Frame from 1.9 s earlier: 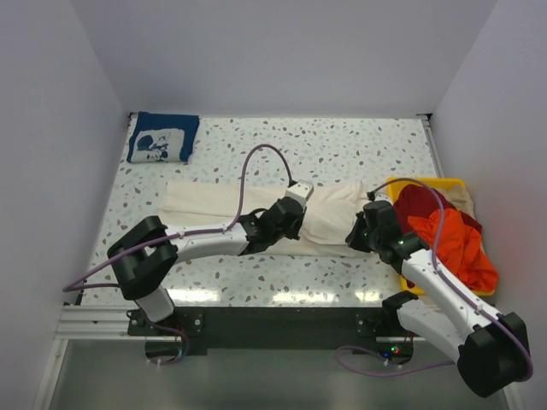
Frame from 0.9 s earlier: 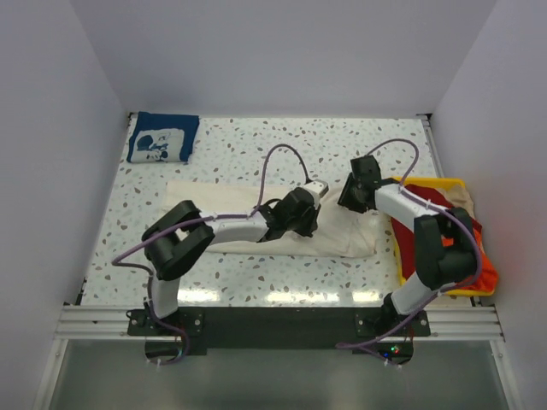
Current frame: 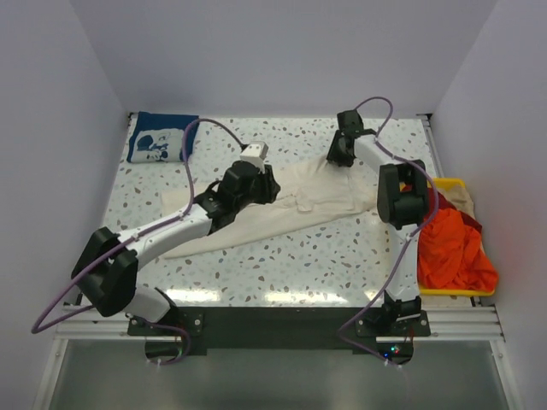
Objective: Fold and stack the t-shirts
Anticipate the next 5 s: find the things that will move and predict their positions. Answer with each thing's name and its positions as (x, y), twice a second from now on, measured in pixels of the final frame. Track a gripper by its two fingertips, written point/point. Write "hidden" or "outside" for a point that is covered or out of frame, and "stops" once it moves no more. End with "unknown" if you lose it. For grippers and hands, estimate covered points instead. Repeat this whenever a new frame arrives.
cream t-shirt: (265, 208) (265, 208) (265, 207) (272, 207) (276, 207) (277, 206) (279, 206) (286, 206) (289, 202) stops
robot's left gripper: (271, 187)/(280, 188) (246, 216)/(253, 217) (247, 226)/(251, 227) (279, 233)/(282, 234) (304, 203)/(311, 204) (261, 228)/(269, 231) (266, 252)/(272, 255) (304, 250)/(313, 253) (303, 221)/(313, 224) (242, 235)/(252, 235) (236, 263)/(243, 263)
robot's right gripper: (332, 161)/(340, 164) (336, 160)/(349, 164) (326, 197)/(339, 200) (329, 177)/(342, 179) (310, 149)/(327, 151) (295, 161)/(315, 163) (296, 169)/(316, 172) (292, 157)/(313, 159) (287, 151)/(311, 153) (304, 177)/(328, 183) (317, 248)/(333, 255)

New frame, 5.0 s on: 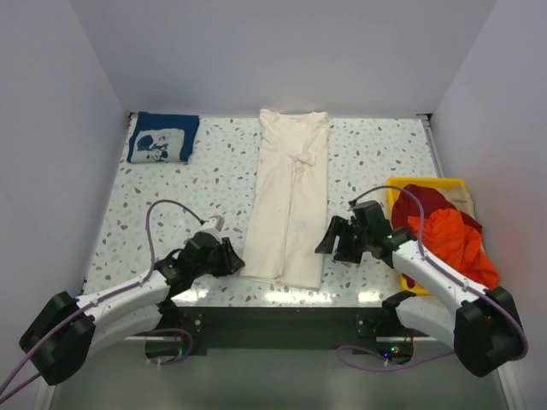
cream t-shirt: (289, 202) (290, 202) (291, 204) (292, 206) (292, 206) (293, 201) (293, 197) (293, 189) (293, 177) (293, 173) (295, 172)
robot's left gripper: (236, 264)/(243, 263) (245, 274)/(248, 274) (253, 283)/(253, 283) (255, 288)/(257, 288) (246, 288)/(257, 288) (255, 288)/(261, 288) (260, 283)/(260, 283) (266, 232)/(266, 232) (269, 191)/(269, 191) (267, 173)/(267, 173) (264, 176)/(264, 176)
robot's right gripper: (316, 251)/(333, 257) (312, 279)/(328, 286) (320, 284)/(332, 290) (324, 289)/(331, 292) (333, 294)/(334, 294) (334, 294)/(334, 294) (328, 280)/(329, 280) (318, 221)/(318, 221) (317, 186)/(317, 186) (321, 171)/(321, 171) (325, 167)/(325, 167)

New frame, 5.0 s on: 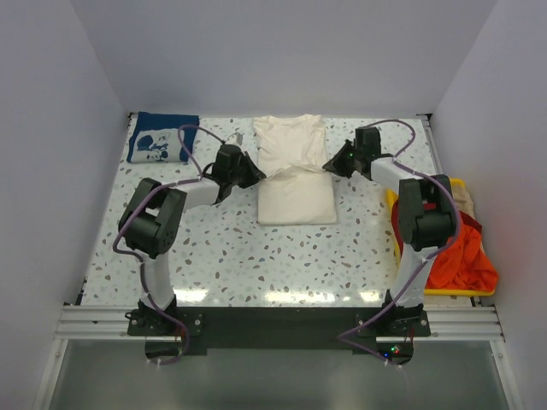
cream t-shirt: (295, 172) (295, 172) (295, 171) (293, 170) (293, 170) (293, 169) (291, 171) (288, 174) (281, 196) (276, 208) (275, 209)
robot's left gripper: (264, 176)/(264, 176) (255, 167)/(262, 164) (292, 170)/(292, 170) (280, 173)/(280, 173) (263, 167)/(266, 166) (260, 168)/(263, 168) (260, 168)/(262, 168) (257, 172)/(258, 172) (246, 195)/(246, 195) (237, 208)/(238, 208) (225, 210)/(235, 208)
robot's right gripper: (325, 167)/(325, 167) (322, 154)/(330, 159) (302, 166)/(308, 169) (311, 168)/(316, 170) (316, 167)/(322, 170) (318, 167)/(324, 169) (325, 164)/(331, 165) (317, 172)/(323, 173) (310, 197)/(315, 197) (313, 212)/(320, 212) (315, 219)/(323, 220)

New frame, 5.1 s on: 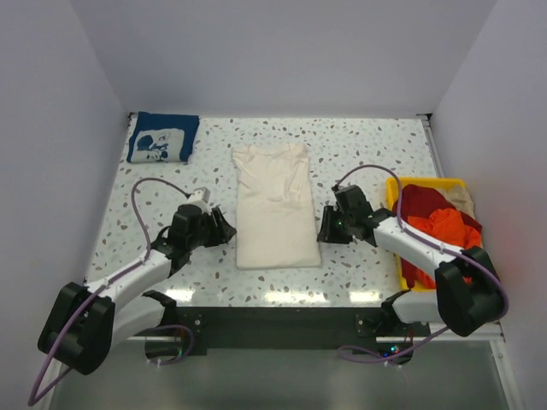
cream t-shirt: (275, 209) (275, 209) (275, 209) (275, 209) (275, 209) (275, 209) (275, 210) (276, 217) (278, 221) stops
robot's left gripper: (223, 232)/(235, 230) (227, 258)/(238, 257) (235, 264)/(242, 263) (232, 267)/(240, 265) (237, 268)/(243, 267) (240, 268)/(242, 267) (242, 269)/(242, 269) (243, 278)/(244, 278) (243, 281)/(244, 281) (238, 264)/(245, 263) (239, 218)/(241, 217)
robot's right gripper: (318, 239)/(325, 240) (320, 264)/(328, 265) (319, 267)/(326, 269) (317, 264)/(323, 267) (316, 263)/(322, 265) (315, 262)/(321, 264) (319, 264)/(319, 264) (325, 270)/(325, 270) (327, 275)/(327, 275) (310, 225)/(325, 226) (254, 154)/(263, 152)

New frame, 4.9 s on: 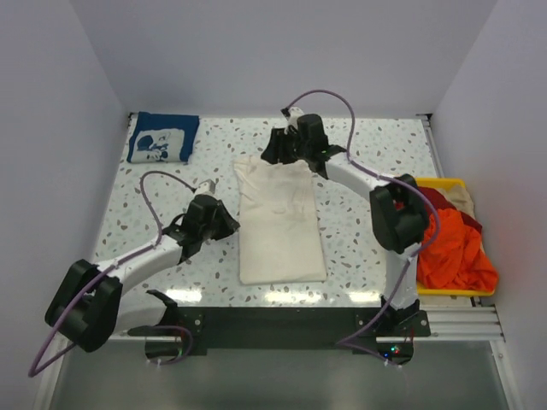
robot's left gripper: (235, 225)/(238, 224) (240, 208)/(243, 207) (242, 213)/(243, 212) (242, 215)/(242, 215) (242, 215)/(242, 215) (243, 198)/(248, 196) (233, 224)/(244, 221) (229, 256)/(240, 253) (234, 277)/(242, 275) (238, 278)/(244, 277) (242, 280)/(247, 279)
robot's right gripper: (262, 157)/(272, 155) (232, 163)/(241, 159) (236, 161)/(242, 158) (244, 156)/(245, 155) (247, 144)/(249, 143) (257, 147)/(268, 144) (298, 194)/(310, 194) (323, 266)/(335, 268) (321, 278)/(330, 281) (319, 276)/(327, 279) (319, 275)/(323, 277)

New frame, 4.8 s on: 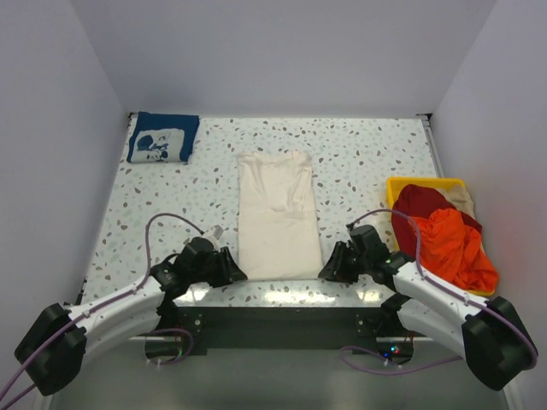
cream t-shirt: (278, 219) (279, 220) (279, 220) (282, 224) (281, 211) (280, 197) (280, 190) (281, 192) (284, 206) (289, 229) (292, 235)
robot's left gripper: (239, 279)/(246, 277) (245, 280)/(245, 280) (246, 280)/(247, 280) (251, 281)/(251, 281) (256, 237)/(256, 237) (252, 180)/(252, 180) (246, 169)/(246, 169) (248, 168)/(248, 167) (257, 237)/(258, 237) (259, 292)/(259, 292) (266, 299)/(267, 299)
robot's right gripper: (319, 276)/(325, 278) (322, 277)/(322, 277) (325, 274)/(325, 274) (332, 272)/(332, 272) (321, 235)/(321, 235) (316, 165)/(316, 165) (301, 148)/(301, 148) (301, 159)/(301, 159) (331, 222)/(331, 222) (345, 282)/(345, 282) (354, 281)/(354, 281)

